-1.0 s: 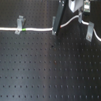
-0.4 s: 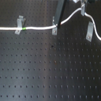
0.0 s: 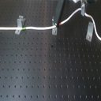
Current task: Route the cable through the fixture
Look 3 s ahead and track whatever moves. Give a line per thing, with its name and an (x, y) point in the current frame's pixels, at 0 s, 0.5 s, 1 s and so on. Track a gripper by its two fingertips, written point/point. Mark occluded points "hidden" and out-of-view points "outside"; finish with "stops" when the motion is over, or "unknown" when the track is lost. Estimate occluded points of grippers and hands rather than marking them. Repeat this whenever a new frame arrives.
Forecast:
white cable with colored marks: (56, 26) (57, 22) (58, 23) (59, 26) (58, 27) (56, 28) (54, 28)
left gripper: (53, 20)/(56, 25) (50, 11)/(53, 16) (57, 15)/(60, 21) (58, 16)/(61, 21) (53, 11)/(56, 15) (54, 18)/(56, 22) (52, 19)/(54, 24)
right gripper: (83, 16)/(85, 14) (85, 14)/(87, 12) (88, 14)/(90, 13) (88, 15)/(90, 13) (86, 15)/(88, 14) (84, 21)/(86, 19) (82, 23)/(84, 21)

